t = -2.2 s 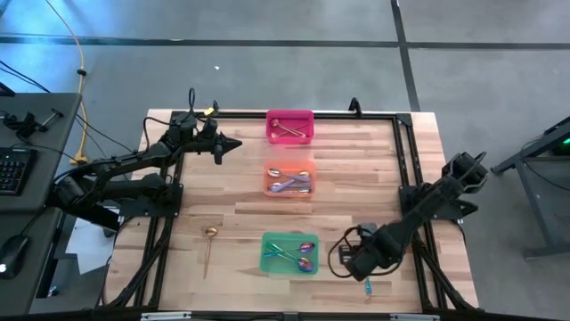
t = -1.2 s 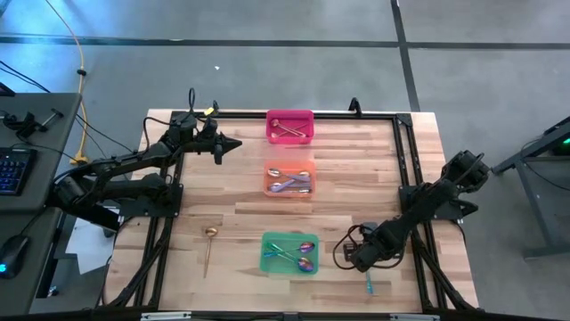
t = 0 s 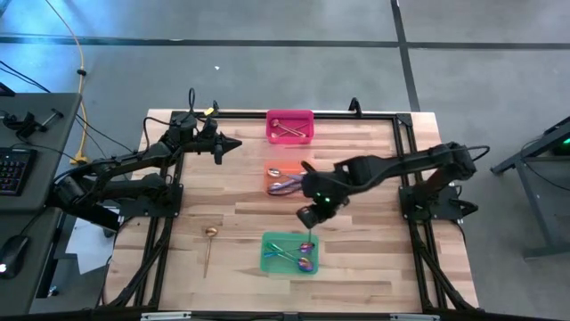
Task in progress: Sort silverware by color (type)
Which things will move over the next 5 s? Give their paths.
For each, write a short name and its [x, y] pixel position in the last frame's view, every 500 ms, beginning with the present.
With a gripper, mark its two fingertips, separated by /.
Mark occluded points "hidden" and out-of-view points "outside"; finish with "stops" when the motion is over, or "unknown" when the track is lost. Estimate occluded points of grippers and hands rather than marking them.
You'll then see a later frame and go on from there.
iridescent spoon: [311, 223] [289, 236] [290, 243] [290, 250] stops
robot's left gripper: [242, 143]/[242, 143] [242, 143]/[242, 143] [242, 144]/[242, 144] [242, 144]/[242, 144] [242, 146]/[242, 146] [235, 168]/[235, 168] [223, 203]/[223, 203] [206, 239]/[210, 239] [213, 242]/[217, 243] [225, 235]/[225, 235] [240, 185]/[240, 185]
robot's right gripper: [312, 223]/[312, 223] [297, 238]/[297, 238] [294, 242]/[294, 242] [292, 236]/[292, 234] [291, 189]/[291, 189] [318, 160]/[318, 160] [334, 152]/[334, 152] [335, 150]/[335, 150] [335, 150]/[335, 150] [335, 149]/[335, 149] [333, 141]/[333, 141]

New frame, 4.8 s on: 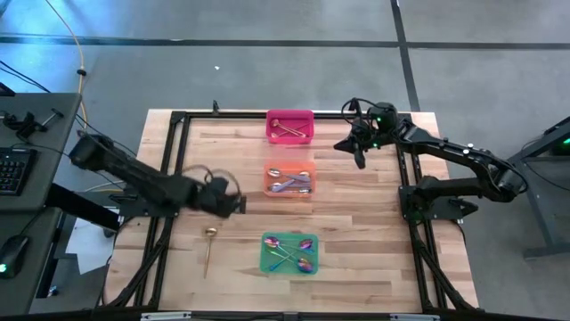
gold spoon: [208, 251] [208, 251] [208, 251] [208, 251] [213, 240] [225, 212] [236, 185] [254, 135] [277, 110] [288, 118] [291, 126]
robot's left gripper: [238, 207]/[238, 207] [235, 193]/[235, 193] [215, 231]/[216, 231] [206, 243]/[212, 243] [209, 240]/[214, 241] [220, 229]/[221, 229] [240, 179]/[240, 179] [256, 128]/[256, 128] [283, 102]/[283, 102] [290, 113]/[291, 113] [293, 115]/[295, 117]
robot's right gripper: [334, 148]/[334, 148] [333, 137]/[333, 137] stops

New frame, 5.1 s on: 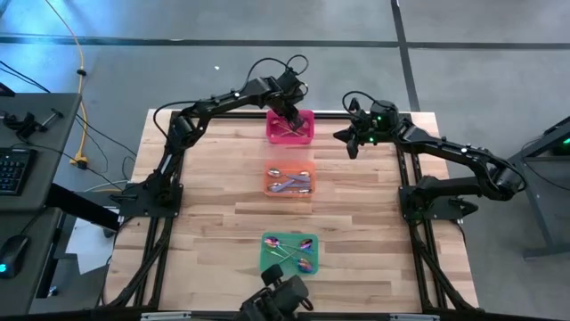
robot's left gripper: [294, 115]/[295, 117] [308, 126]/[308, 126] [281, 149]/[281, 149] [248, 160]/[248, 160] [235, 165]/[235, 165] [225, 165]/[225, 165] [228, 168]/[228, 168] stops
robot's right gripper: [334, 135]/[334, 135] [330, 132]/[330, 132] [326, 149]/[326, 149] [347, 149]/[347, 149] [359, 153]/[359, 153] stops

